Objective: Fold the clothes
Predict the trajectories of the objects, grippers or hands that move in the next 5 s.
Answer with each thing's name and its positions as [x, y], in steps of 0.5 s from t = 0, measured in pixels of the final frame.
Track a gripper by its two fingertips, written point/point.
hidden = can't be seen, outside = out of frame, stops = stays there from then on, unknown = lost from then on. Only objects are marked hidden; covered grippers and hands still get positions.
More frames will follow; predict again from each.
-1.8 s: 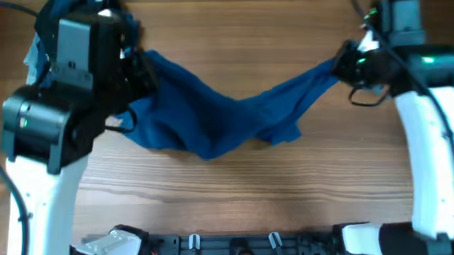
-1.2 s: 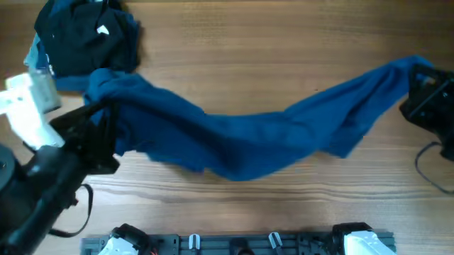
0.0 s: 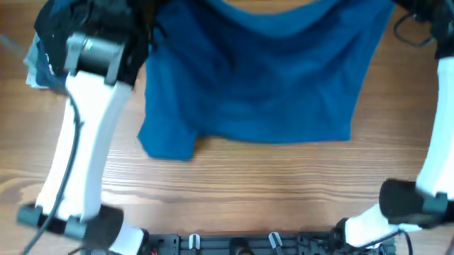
blue t-shirt: [259, 71] [271, 38] [250, 82] [253, 85] stops
robot's left gripper: outside [125, 14]/[135, 9] [128, 91]/[167, 73] [156, 116]/[189, 104] [159, 115]/[189, 105] [163, 119]/[191, 109] [179, 119]/[181, 118] [175, 118]/[175, 118] stops
robot's right gripper: outside [412, 23]/[413, 25] [380, 47]/[413, 70] [382, 54]/[417, 77] [366, 72]/[398, 94] [366, 72]/[398, 94] [367, 71]/[398, 93] [364, 96]/[391, 125] [372, 117]/[387, 149] [377, 123]/[387, 155] [375, 129]/[383, 153]

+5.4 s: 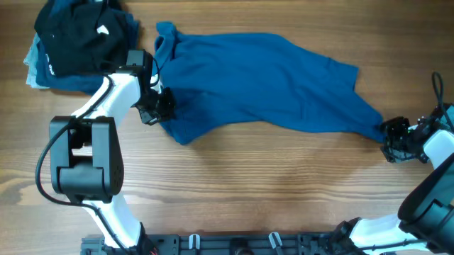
blue t-shirt: [253, 85] [253, 85] [253, 86] [254, 91] [257, 91] [255, 95] [252, 101] [248, 108] [247, 108] stops
robot's left gripper: [175, 117]/[175, 117] [175, 121]/[175, 121] [166, 119]/[166, 119] [164, 133]/[164, 133] [157, 101]/[157, 101] [143, 130]/[143, 130] [138, 142]/[138, 142] [148, 113]/[149, 113] [121, 107]/[152, 90] [144, 88]/[178, 79] [156, 87]/[188, 79]
robot's right gripper: [376, 128]/[381, 147] [375, 139]/[375, 141] [388, 137]/[388, 137] [406, 131]/[406, 131] [401, 127]/[401, 127] [404, 144]/[404, 144] [398, 146]/[398, 147] [383, 127]/[383, 127] [370, 120]/[378, 133] [361, 70]/[383, 91] [338, 79]/[364, 95]

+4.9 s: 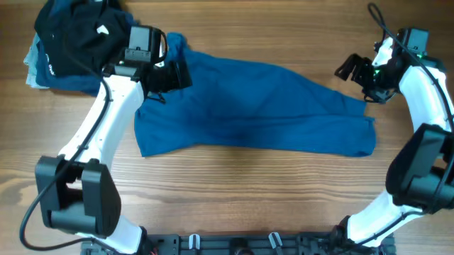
blue t-shirt: [243, 108] [243, 108] [243, 108] [243, 108] [243, 108] [246, 103] [250, 97] [255, 92] stops
robot's left gripper: [155, 85]/[188, 77] [158, 89]/[190, 81] [157, 93]/[189, 84] [157, 95]/[189, 86] [157, 95]/[189, 87] [157, 97]/[189, 88] [156, 98]/[189, 89] [156, 98]/[189, 90] [156, 98]/[189, 89] [157, 99]/[189, 90] [174, 70]/[198, 62]
robot's right gripper: [337, 73]/[362, 89] [339, 92]/[365, 108] [345, 88]/[371, 107] [342, 89]/[367, 107] [345, 95]/[354, 102] [360, 67]/[361, 67] [371, 50]/[372, 50] [382, 26]/[383, 26] [386, 32]/[409, 45] [362, 40]/[384, 53] [341, 60]/[360, 73]

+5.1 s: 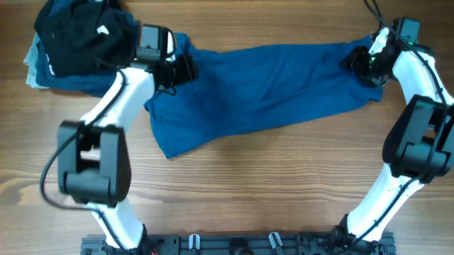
blue t-shirt: [255, 91] [255, 91] [255, 91] [255, 91] [255, 91] [256, 97] [254, 114] [251, 125] stops
robot's left gripper: [178, 76]/[198, 69] [187, 94]/[195, 91] [203, 111]/[211, 109] [206, 123]/[210, 122] [204, 128]/[207, 127] [204, 136]/[206, 135] [193, 169]/[193, 169] [182, 172]/[184, 171] [146, 82]/[173, 65] [160, 59]/[184, 50] [165, 73]/[184, 69]
robot's right gripper: [341, 65]/[354, 74] [338, 79]/[344, 84] [331, 92]/[338, 97] [337, 95]/[342, 99] [339, 99]/[339, 99] [342, 105]/[342, 105] [346, 138]/[347, 138] [372, 112]/[382, 123] [360, 32]/[389, 51] [352, 45]/[380, 60] [352, 46]/[381, 61]

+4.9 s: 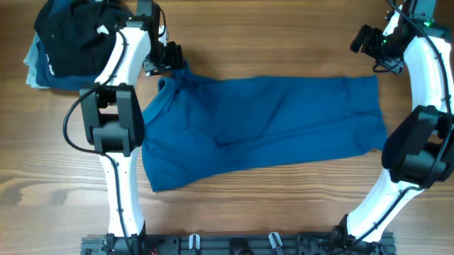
robot's left gripper: [164, 72]/[184, 67] [175, 68]/[176, 68] [165, 48]/[168, 47] [161, 41]/[183, 36] [169, 66]/[191, 60] [166, 52]/[186, 47] [187, 37]/[206, 35] [171, 42]/[189, 38] [173, 52]/[190, 48] [182, 49]/[182, 49] [182, 49]/[182, 49]
robot's right gripper: [352, 46]/[381, 61] [359, 46]/[378, 55] [348, 50]/[374, 62] [345, 57]/[371, 71] [345, 66]/[369, 82] [341, 67]/[365, 82] [341, 66]/[365, 82] [341, 67]/[365, 82] [341, 67]/[365, 82] [343, 68]/[364, 81] [354, 67]/[356, 69]

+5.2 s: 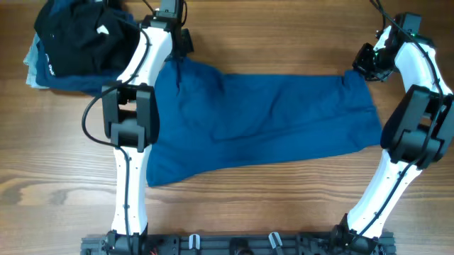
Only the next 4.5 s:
blue t-shirt: [248, 120] [248, 121] [248, 123] [253, 126] [253, 137] [250, 138] stops
robot's left gripper: [182, 51]/[182, 51] [173, 47]/[173, 46] [162, 79]/[162, 79] [161, 101]/[161, 101] [152, 125]/[152, 125] [157, 123]/[163, 121] [160, 115]/[181, 109] [157, 97]/[183, 90] [151, 94]/[174, 89] [165, 104]/[165, 104]
robot's right gripper: [355, 68]/[355, 69] [362, 71]/[362, 71] [372, 75]/[372, 75] [382, 93]/[382, 93] [400, 104]/[400, 104] [389, 91]/[401, 101] [364, 80]/[380, 95] [341, 78]/[358, 89] stops

